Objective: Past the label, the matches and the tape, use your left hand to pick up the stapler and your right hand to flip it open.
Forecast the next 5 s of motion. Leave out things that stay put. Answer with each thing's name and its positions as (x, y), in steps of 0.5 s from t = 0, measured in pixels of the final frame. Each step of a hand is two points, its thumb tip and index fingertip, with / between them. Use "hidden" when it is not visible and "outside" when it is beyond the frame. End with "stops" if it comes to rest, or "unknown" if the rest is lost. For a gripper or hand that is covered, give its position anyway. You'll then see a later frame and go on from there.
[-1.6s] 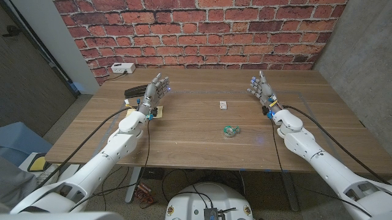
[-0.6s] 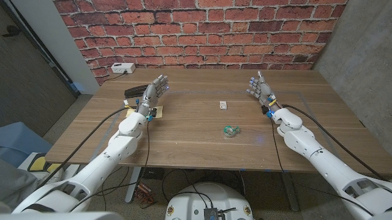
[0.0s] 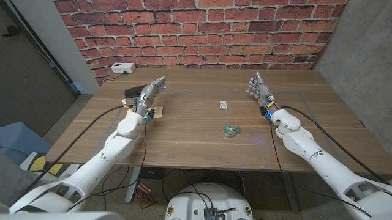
left robot hand: (165, 76)/(164, 77) (164, 77)/(161, 76) (163, 78)/(158, 74) (162, 79)/(155, 73) (160, 80)/(152, 73) (159, 80)/(150, 73) (157, 81)/(147, 73) (155, 81)/(145, 73) stops

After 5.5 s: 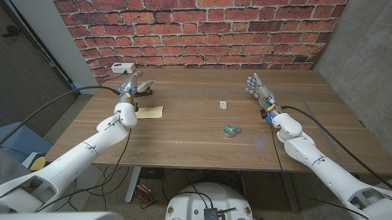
left robot hand: (155, 80)/(141, 72) (154, 81)/(144, 74) (159, 82)/(148, 75) (160, 83)/(151, 76) (157, 84)/(151, 76) (156, 83)/(149, 74) (154, 82)/(148, 73) (154, 81)/(149, 72) (155, 80)/(150, 73) stops

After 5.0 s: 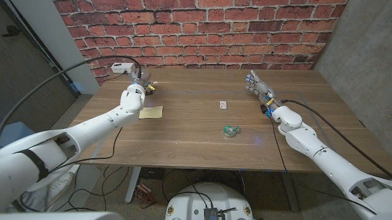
left robot hand: (157, 82)/(149, 76) (156, 83)/(148, 77) (156, 82)/(147, 78) (156, 81)/(147, 78) (156, 81)/(147, 79) (158, 82)/(148, 80) (159, 82)/(149, 81) (160, 83)/(150, 82) stops

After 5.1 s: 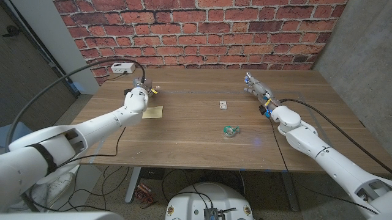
black stapler: (138, 92) (139, 92) (141, 90) (143, 87) (144, 87) (146, 85) (149, 81) (154, 77) (159, 74) (165, 71) (174, 69)
left robot hand: (160, 87)/(151, 84) (159, 90)/(151, 84) (157, 91)/(153, 82) (155, 91)/(153, 79) (151, 83)/(152, 75) (149, 76)/(151, 71) (149, 69)/(149, 66) (152, 65)/(151, 62) (155, 61)/(155, 58) (160, 58)/(161, 56) (168, 56)/(170, 54)
right robot hand: (247, 73)/(246, 78) (249, 74)/(246, 78) (249, 74)/(247, 78) (250, 74)/(247, 78) (251, 73)/(248, 78) (251, 73)/(248, 77) (252, 72)/(249, 77) (255, 70)/(252, 75) (257, 68)/(253, 72) (258, 66)/(253, 70) (259, 63)/(254, 67)

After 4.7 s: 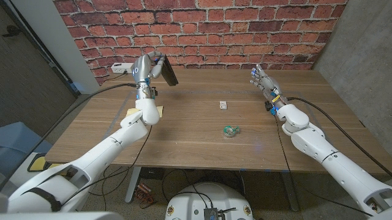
black stapler: (168, 70) (178, 68) (189, 66) (196, 67) (203, 68) (210, 70) (215, 74) (218, 78) (221, 80) (222, 81) (223, 82)
left robot hand: (163, 57)/(164, 55) (172, 55)/(174, 52) (184, 53)/(186, 50) (192, 54)/(194, 50) (199, 54)/(202, 51) (206, 56)/(209, 52) (212, 60)/(214, 56) (215, 63)/(217, 60) (217, 65)/(220, 62) (218, 66)/(221, 63) (219, 67)/(222, 63)
right robot hand: (258, 65)/(254, 69) (260, 63)/(256, 66) (261, 64)/(258, 65) (258, 65)/(254, 65) (254, 66)/(251, 65) (251, 66)/(247, 65) (247, 65)/(243, 64) (243, 65)/(239, 64) (238, 66)/(234, 64) (235, 66)/(230, 65) (235, 66)/(230, 65)

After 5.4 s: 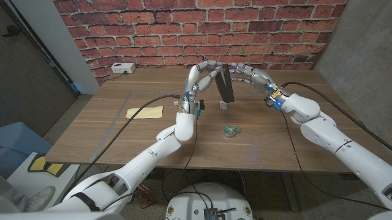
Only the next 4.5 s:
right robot hand: (236, 66)/(232, 64) (239, 66)/(234, 64) (239, 67)/(235, 64) (238, 69)/(235, 66) (237, 71)/(235, 68) (236, 73)/(235, 69) (234, 74)/(236, 69) (232, 75)/(236, 69) (230, 76)/(235, 70) (229, 77)/(235, 70)

